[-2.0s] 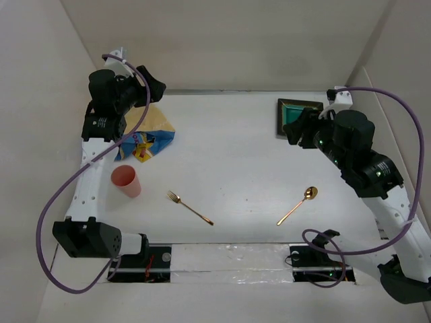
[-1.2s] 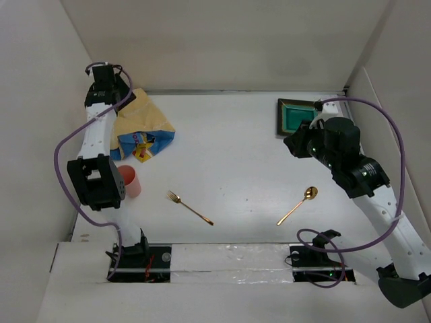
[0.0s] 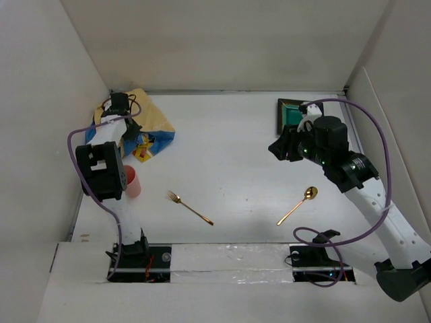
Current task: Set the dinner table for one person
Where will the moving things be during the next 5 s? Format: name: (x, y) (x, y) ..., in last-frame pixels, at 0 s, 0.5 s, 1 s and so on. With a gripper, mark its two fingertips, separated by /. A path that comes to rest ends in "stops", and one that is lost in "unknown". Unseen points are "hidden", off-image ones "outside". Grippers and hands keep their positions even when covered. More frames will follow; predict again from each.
blue Pikachu placemat: (133, 127) (199, 97) (233, 91) (223, 143) (207, 123) (217, 129) (214, 134) (209, 137) (206, 141) (201, 142) (195, 138)
robot's left gripper: (135, 137)/(137, 136) (190, 67)/(192, 67) (185, 76)/(187, 75) (200, 132)/(201, 132) (229, 37)/(230, 37) (204, 130)/(205, 130) (184, 129)/(186, 129) (193, 126)/(195, 125) (187, 120)/(188, 120) (184, 121)/(185, 121) (184, 104)/(186, 104)
robot's right gripper: (269, 147)/(277, 146) (260, 147)/(269, 146) (265, 135)/(275, 135) (265, 140)/(266, 140) (261, 110)/(266, 111) (281, 136)/(281, 136) (250, 153)/(260, 156) (228, 139)/(241, 143) (227, 131)/(241, 137) (207, 131)/(216, 138) (207, 132)/(207, 132)

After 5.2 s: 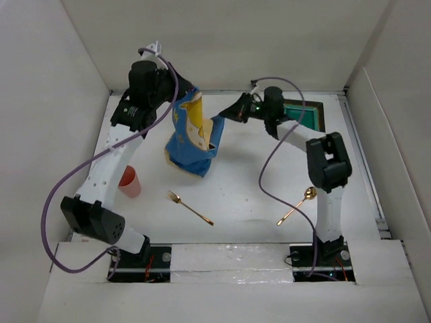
blue Pikachu placemat: (193, 137) (220, 116) (224, 155) (224, 155) (224, 155) (224, 155) (224, 155) (216, 146) (212, 128) (210, 109) (212, 96)
robot's left gripper: (189, 83)/(191, 83) (156, 95)/(157, 95) (172, 151)/(173, 150) (172, 149)/(173, 148) (171, 149)/(172, 148) (171, 150)/(172, 149) (171, 150)/(172, 150) (166, 136)/(167, 135) (130, 42)/(131, 42) (149, 60)/(150, 59) (143, 52)/(144, 51)
robot's right gripper: (220, 114)/(220, 114) (266, 139)/(266, 139) (270, 182)/(279, 186) (256, 200)/(265, 204) (254, 193)/(261, 196) (254, 198)/(261, 201) (255, 198)/(258, 199) (259, 168)/(259, 168) (326, 88)/(326, 88) (289, 78)/(289, 78) (281, 45)/(281, 45)

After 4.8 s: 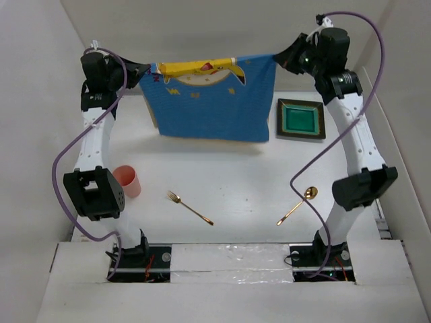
blue Pikachu placemat: (211, 99) (213, 94) (219, 132) (220, 141) (220, 141) (220, 141) (222, 143) (226, 147) stops
robot's left gripper: (146, 66)/(147, 65) (158, 97)/(158, 96) (166, 149)/(169, 145) (150, 161)/(161, 152) (158, 167)/(169, 161) (165, 170)/(166, 170) (163, 173)/(164, 172) (159, 181)/(170, 176) (172, 177)/(174, 176) (164, 181)/(166, 180) (164, 183)/(166, 182)
robot's right gripper: (276, 56)/(276, 56) (277, 92)/(277, 92) (275, 156)/(275, 156) (280, 163)/(292, 169) (275, 176)/(284, 183) (274, 174)/(274, 174) (277, 177)/(277, 177) (280, 182)/(280, 182) stops

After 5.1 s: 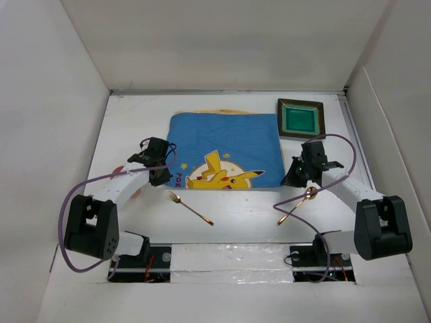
green square plate: (301, 119) (301, 119) (301, 119) (301, 119) (301, 118) (306, 112) (285, 117) (237, 135) (224, 143) (223, 153) (223, 155)
robot's left gripper: (164, 182)/(165, 181) (160, 168)/(168, 164) (180, 139)/(182, 139) (191, 147)/(195, 146) (192, 141)/(197, 140) (192, 135)/(197, 134) (190, 119)/(198, 118) (189, 120)/(197, 119) (186, 124)/(194, 124) (186, 127)/(194, 126) (184, 125)/(191, 124)
robot's right gripper: (282, 183)/(282, 183) (278, 175)/(288, 180) (304, 134)/(304, 134) (314, 135)/(316, 145) (300, 128)/(300, 137) (310, 123)/(310, 123) (304, 118)/(304, 118) (243, 137)/(243, 137) (240, 142)/(240, 142) (242, 154)/(242, 154) (247, 151)/(253, 155)

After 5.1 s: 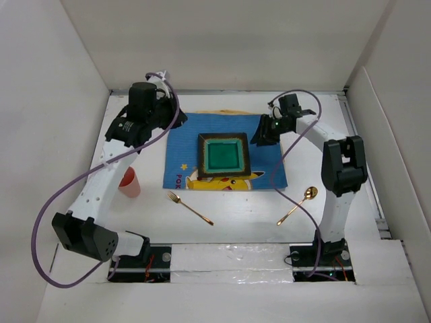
pink cup: (127, 181) (127, 181) (127, 181) (127, 180) (143, 160) (167, 137) (260, 98) (265, 111) (267, 113) stops
robot's left gripper: (185, 117)/(187, 117) (150, 100)/(155, 98) (131, 120)/(139, 118) (131, 130)/(140, 128) (130, 131)/(139, 129) (131, 128)/(140, 125) (161, 115)/(169, 113) (169, 126)/(179, 125) (179, 127)/(189, 126) (180, 128)/(190, 128) (181, 102)/(183, 101)
robot's right gripper: (251, 143)/(255, 145) (183, 128)/(183, 128) (130, 165)/(138, 163) (129, 169)/(134, 167) (135, 170)/(135, 170) (180, 121)/(180, 121) (275, 93)/(275, 93) (279, 104)/(279, 104) (280, 106)/(280, 106) (278, 105)/(284, 106) (236, 115)/(236, 115)

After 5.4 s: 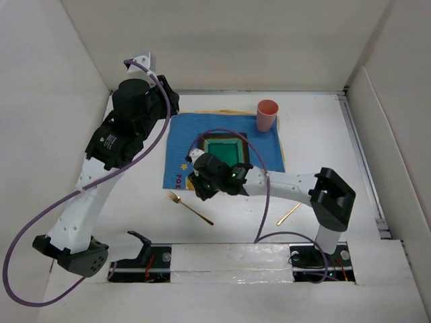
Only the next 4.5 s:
gold fork: (189, 207) (186, 189) (182, 167) (178, 146) (185, 153) (184, 157) stops
robot's left gripper: (170, 95)/(177, 94) (159, 88)/(170, 87) (153, 89)/(164, 88) (153, 90)/(164, 89) (166, 97)/(176, 96) (169, 102)/(180, 101) (171, 102)/(182, 102) (187, 134)/(189, 134) (193, 147)/(199, 148) (189, 146)/(196, 147)
robot's right gripper: (198, 193)/(202, 189) (184, 208)/(188, 204) (184, 204)/(184, 204) (176, 140)/(176, 140) (187, 149)/(187, 149) (186, 153)/(186, 153) (181, 143)/(187, 144) (275, 167)/(275, 167) (294, 195)/(301, 204) (300, 201)/(303, 206)

